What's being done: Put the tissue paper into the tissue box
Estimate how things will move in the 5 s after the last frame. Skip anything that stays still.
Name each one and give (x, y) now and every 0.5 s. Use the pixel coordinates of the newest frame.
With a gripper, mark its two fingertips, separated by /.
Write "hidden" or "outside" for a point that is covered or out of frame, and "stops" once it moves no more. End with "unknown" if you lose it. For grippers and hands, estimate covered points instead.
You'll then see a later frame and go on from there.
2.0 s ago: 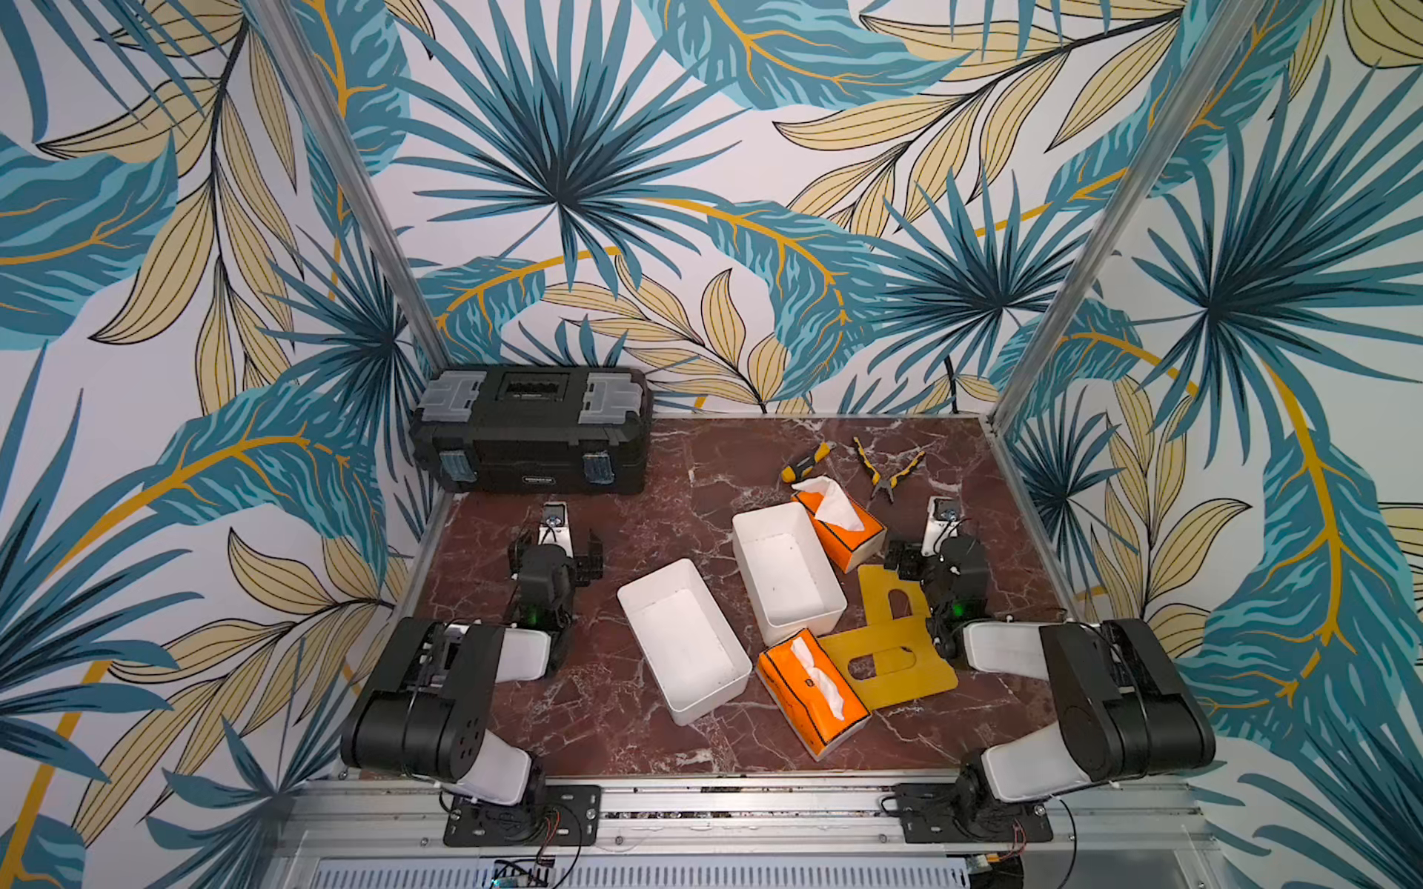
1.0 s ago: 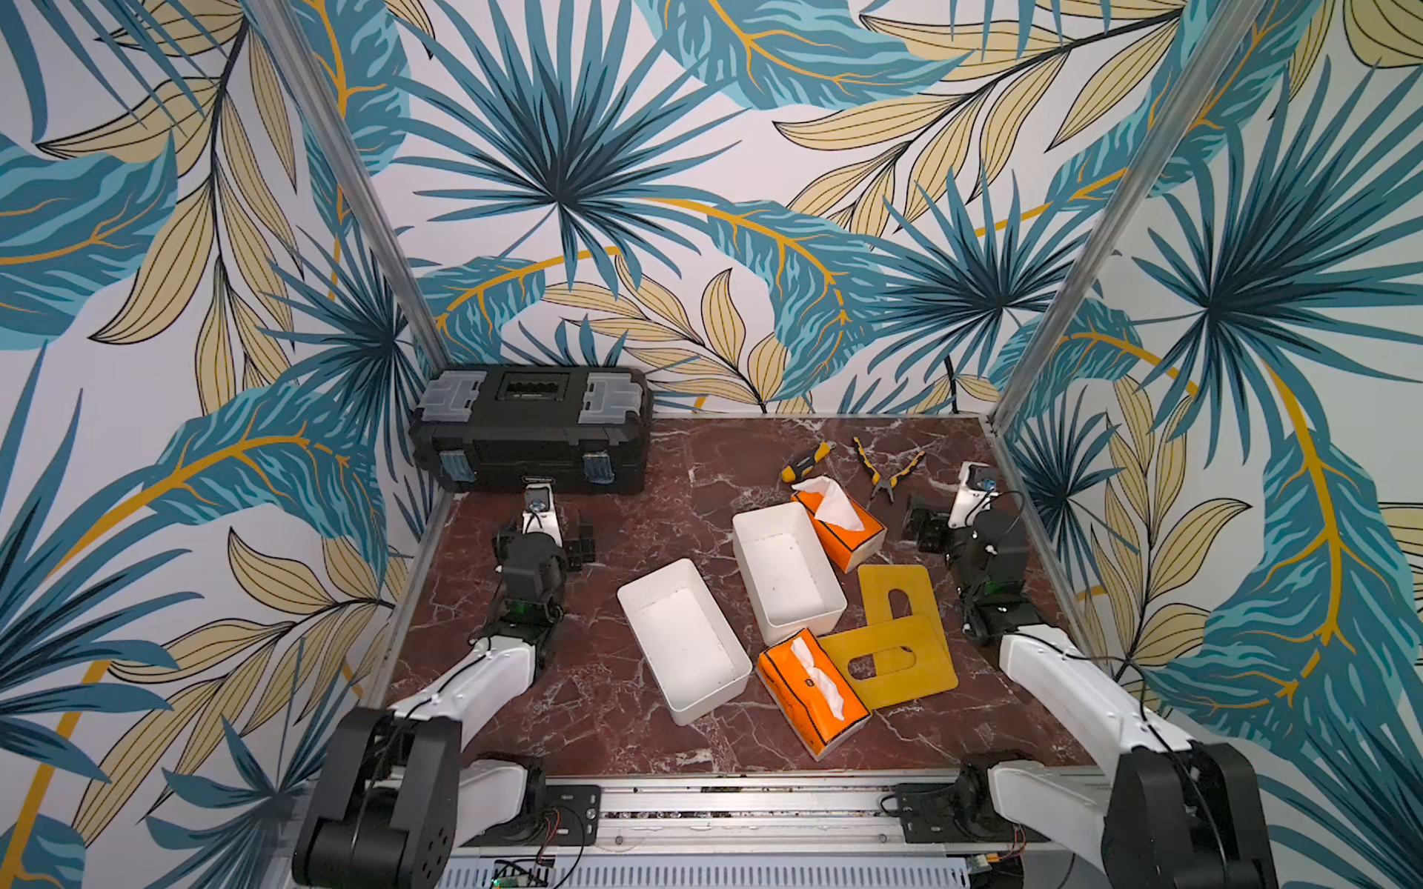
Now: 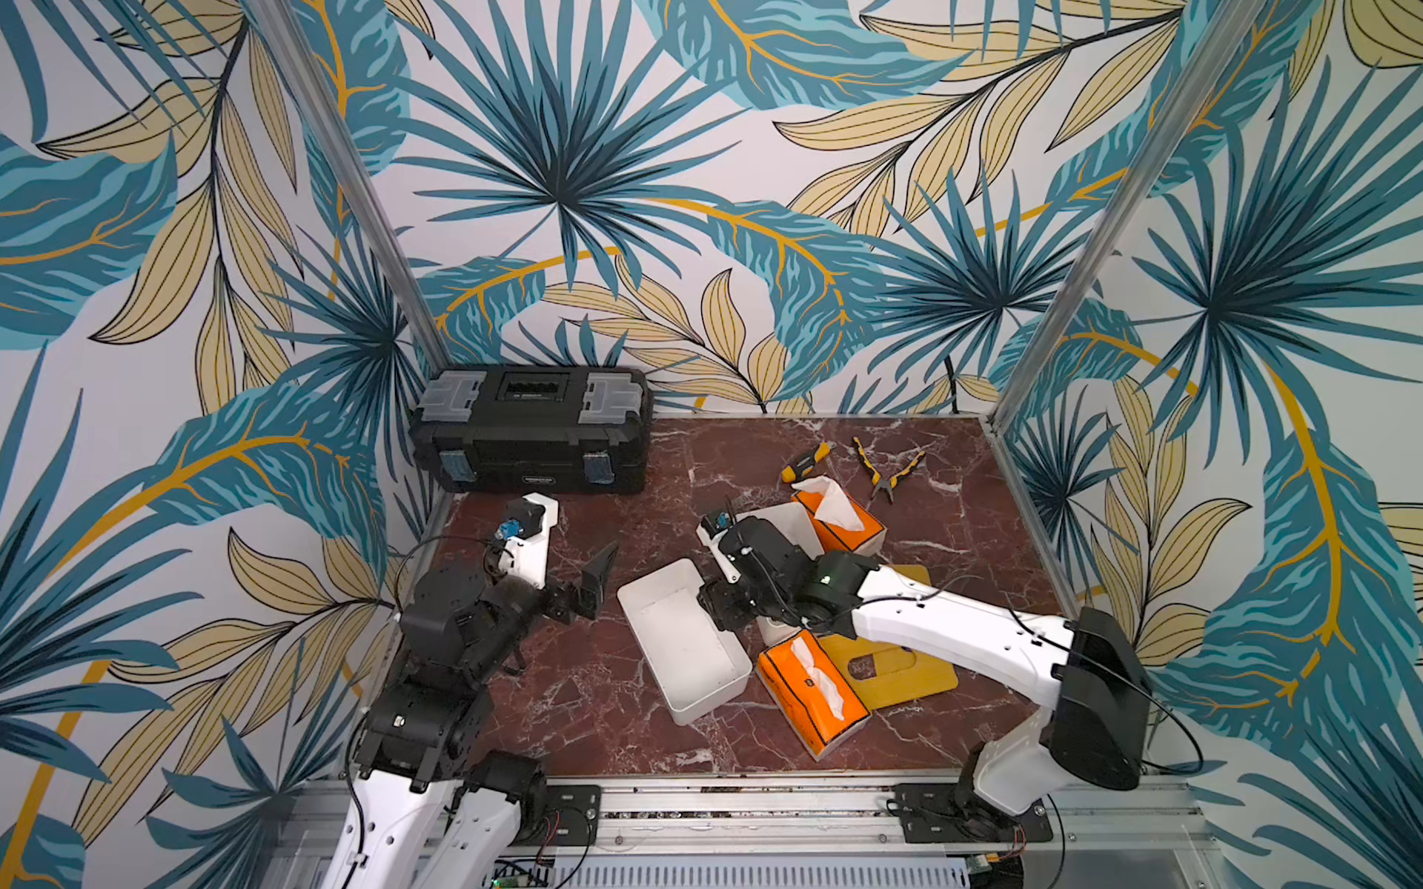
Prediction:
white plastic box: (685, 640) (685, 640) (705, 622) (750, 569) (707, 560) (676, 582) (685, 573) stops
white plastic box: (787, 571) (787, 571) (794, 569) (839, 547) stops
orange tissue pack with protruding tissue: (838, 522) (838, 522) (838, 522) (871, 508) stops
left gripper: (507, 533)/(616, 545) (507, 557)/(609, 567) (505, 567)/(605, 578) stops
right gripper: (707, 611)/(756, 565) (707, 622)/(741, 590) (725, 602)/(740, 591) (768, 552)/(781, 543) (729, 536)/(740, 527) (696, 549)/(705, 540) (698, 542)/(707, 531) (753, 579)/(798, 565) (795, 625)/(870, 608) (791, 689)/(862, 679) (786, 700)/(859, 695)

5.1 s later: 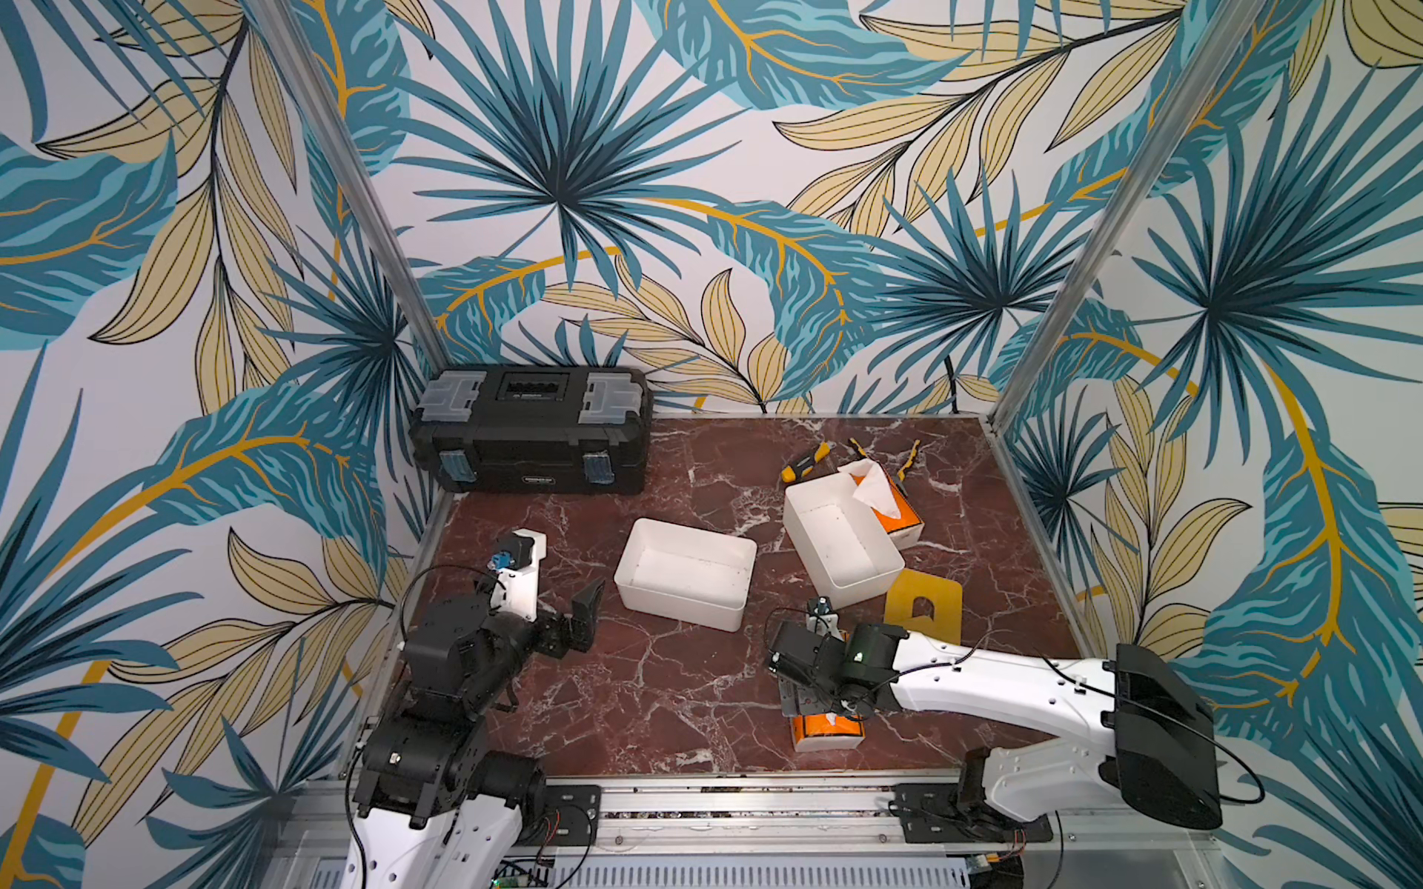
orange tissue pack: (823, 689) (811, 682) (798, 675) (739, 627) (684, 575) stops
left gripper: (505, 567)/(602, 580) (506, 568)/(605, 581) (507, 569)/(607, 582) (507, 569)/(607, 582) (507, 569)/(607, 582) (507, 569)/(607, 582) (507, 569)/(607, 582) (507, 569)/(607, 582) (513, 567)/(612, 581) (628, 574)/(704, 614) (793, 605)/(840, 677)
right gripper: (785, 702)/(858, 698) (779, 699)/(847, 690) (773, 696)/(836, 682) (724, 653)/(771, 622) (681, 601)/(711, 556) (684, 590)/(705, 545) (687, 598)/(703, 551) (694, 580)/(723, 528) (765, 587)/(810, 534) (855, 596)/(906, 554) (925, 578)/(972, 548)

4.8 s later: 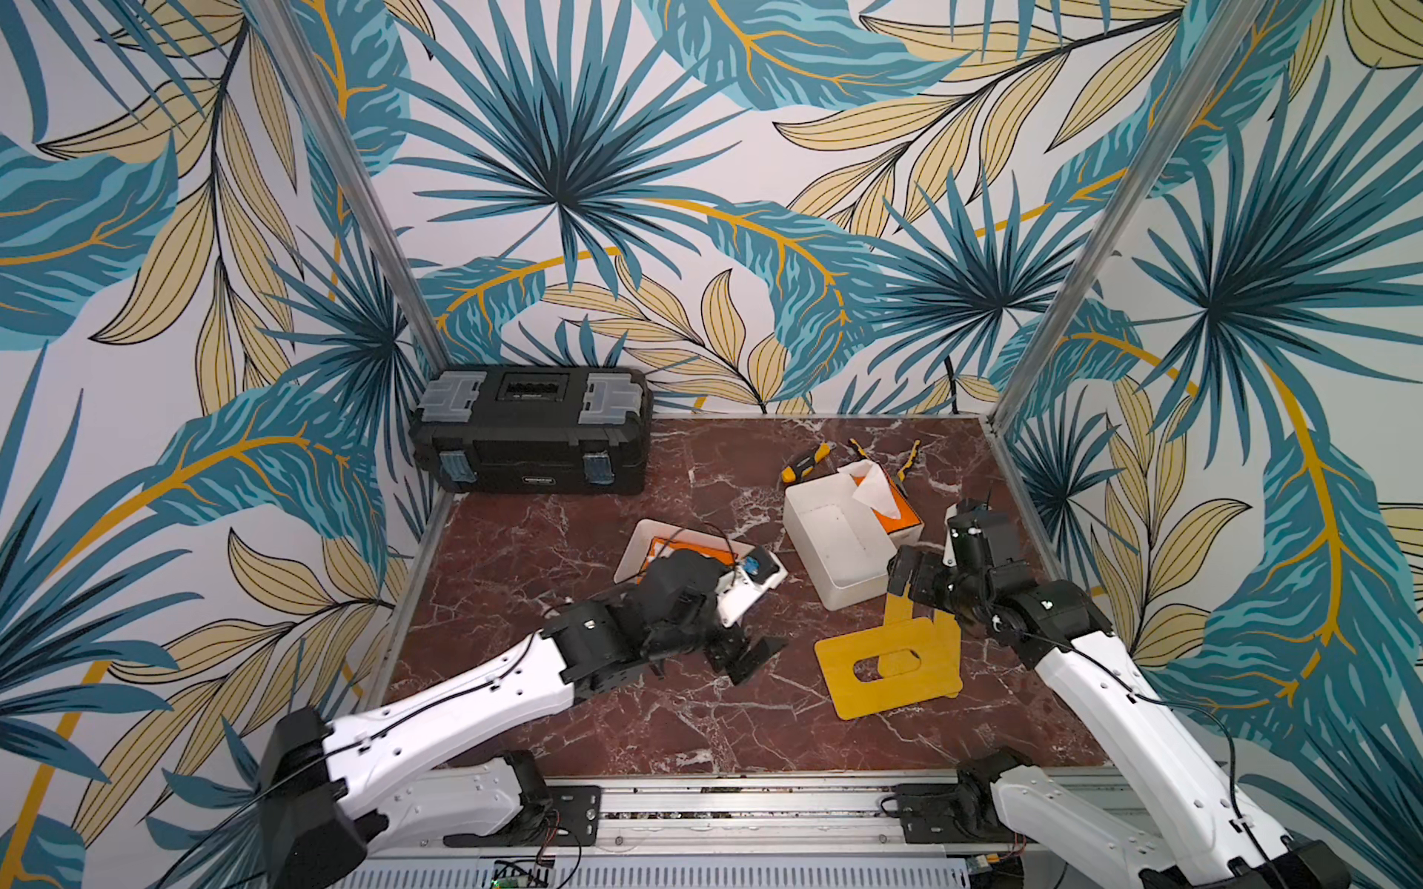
yellow slotted lid: (887, 667) (887, 667) (887, 667) (887, 667) (887, 667) (887, 667) (877, 670) (874, 671) (874, 670) (871, 669) (851, 665)
left gripper: (725, 582)/(783, 645) (872, 631)/(905, 713) (866, 635)/(896, 719) (868, 631)/(897, 712) (868, 627)/(895, 707) (867, 628)/(894, 708) (854, 632)/(879, 711) (866, 631)/(890, 713) (876, 629)/(900, 710) (873, 629)/(898, 706) (851, 629)/(875, 703)
right gripper: (892, 585)/(945, 549) (963, 571)/(1003, 547) (968, 582)/(1005, 557) stops

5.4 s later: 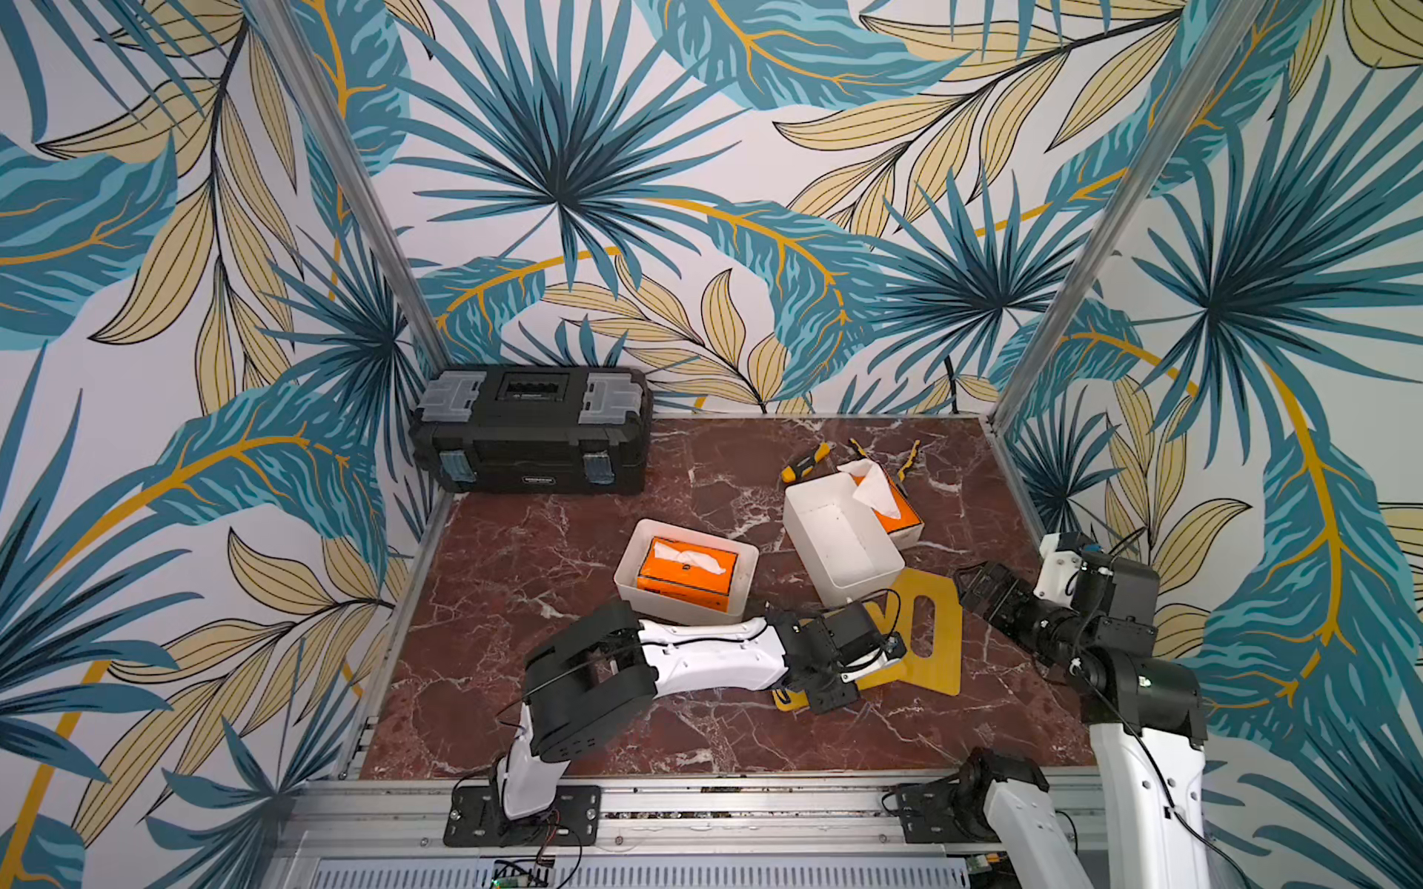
yellow slotted lid: (834, 662) (825, 633) (789, 633) (781, 639) (773, 646) (766, 638) (745, 591) (705, 562) (692, 549) stops
left gripper: (832, 629)/(856, 700) (809, 605)/(836, 685) (760, 605)/(787, 689) (752, 612)/(778, 695) (744, 619)/(769, 701) (735, 615)/(765, 701) (690, 563)/(731, 620) (653, 536)/(677, 560) stops
right gripper: (954, 582)/(994, 562) (923, 582)/(963, 567) (872, 591)/(903, 578) (843, 607)/(867, 595) (815, 624)/(832, 612) (804, 620)/(814, 612) (786, 584)/(793, 578) (745, 559)/(752, 553) (731, 550)/(737, 544) (727, 556)/(734, 549) (723, 560)/(730, 553)

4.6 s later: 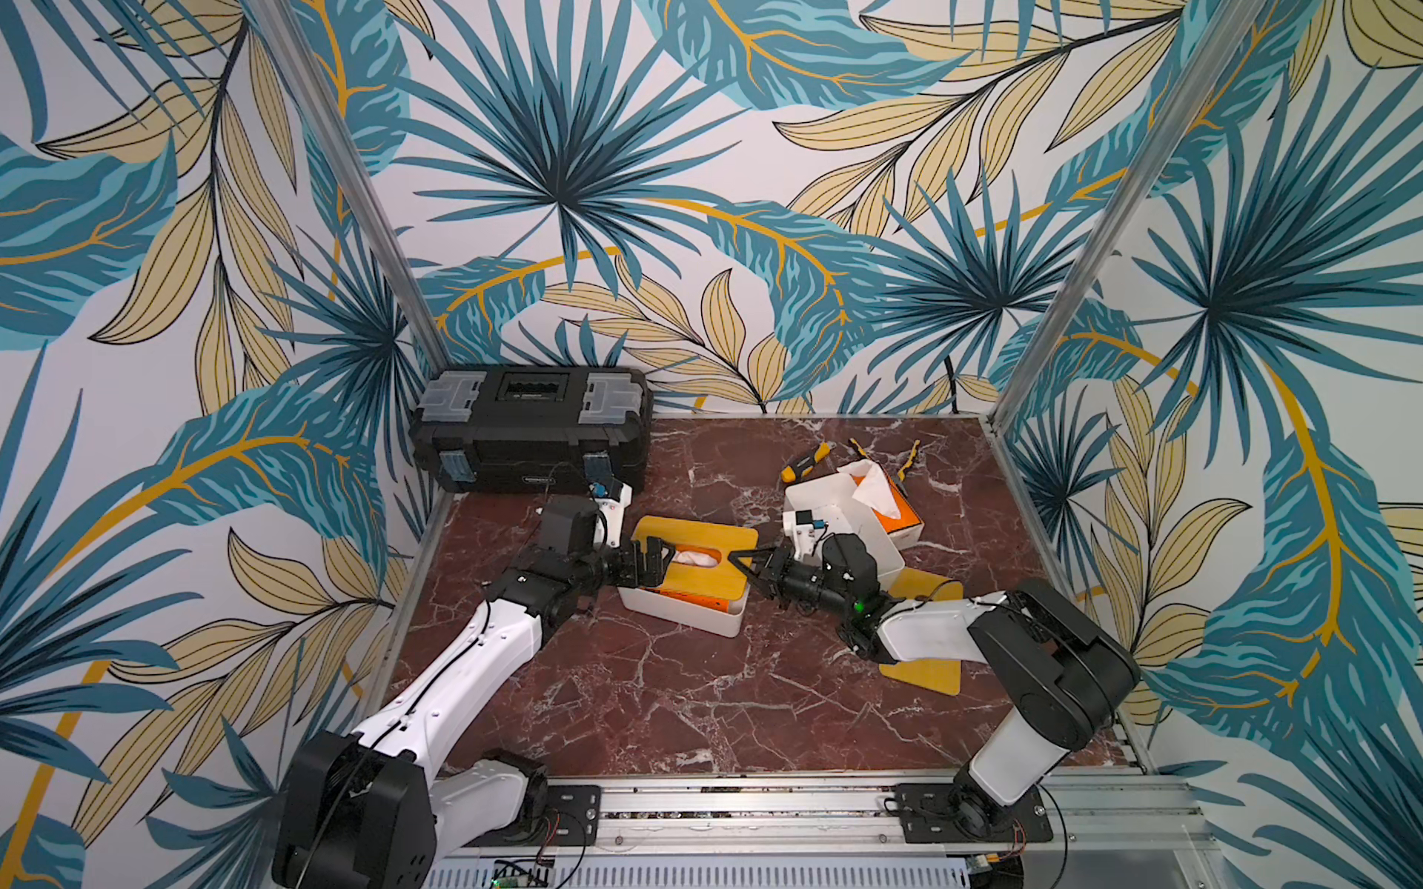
yellow slotted lid: (691, 558) (687, 558) (685, 560) (683, 562) (677, 568) stops
left gripper: (654, 538)/(674, 549) (653, 542)/(671, 553) (648, 538)/(666, 549) (643, 536)/(660, 547) (643, 550)/(660, 562) (640, 555)/(658, 566) (634, 555)/(651, 566) (624, 552)/(640, 565) stops
right gripper: (727, 558)/(734, 551) (722, 561)/(729, 554) (721, 564)/(727, 557) (718, 567)/(725, 560) (713, 572)/(719, 566) (710, 575)/(717, 568) (708, 576)/(715, 570) (705, 578)/(712, 571) (703, 574)/(710, 568) (706, 572)/(715, 563) (726, 587)/(741, 573)

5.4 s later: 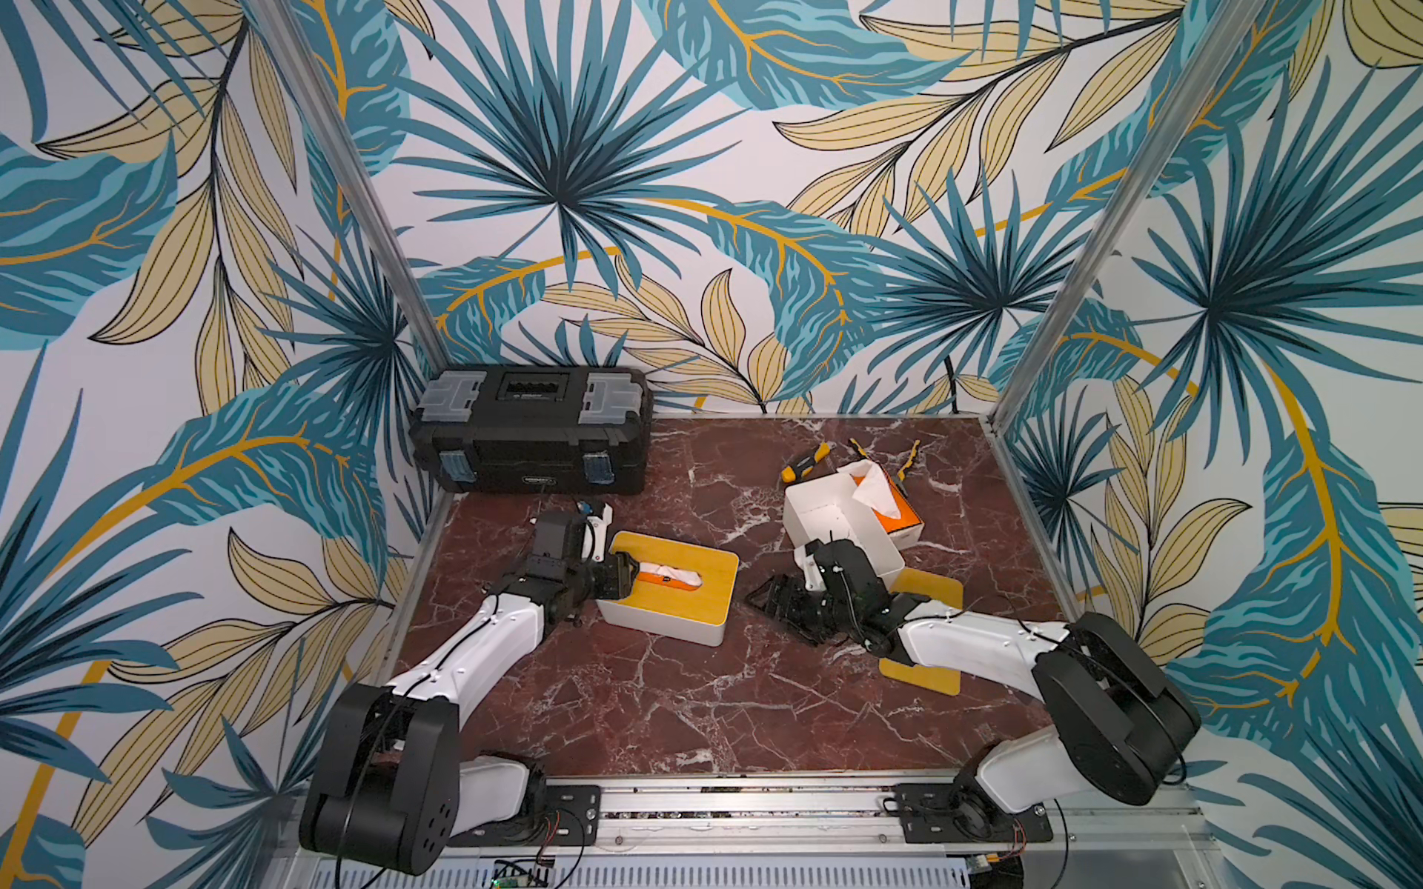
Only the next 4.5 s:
left gripper: (620, 551)/(636, 565) (625, 554)/(640, 568) (626, 549)/(644, 562) (646, 547)/(666, 557) (683, 569)/(696, 578) stops
right gripper: (743, 602)/(765, 582) (722, 583)/(741, 560) (717, 586)/(732, 557) (760, 596)/(778, 570) (820, 614)/(844, 594) (829, 620)/(851, 602) stops

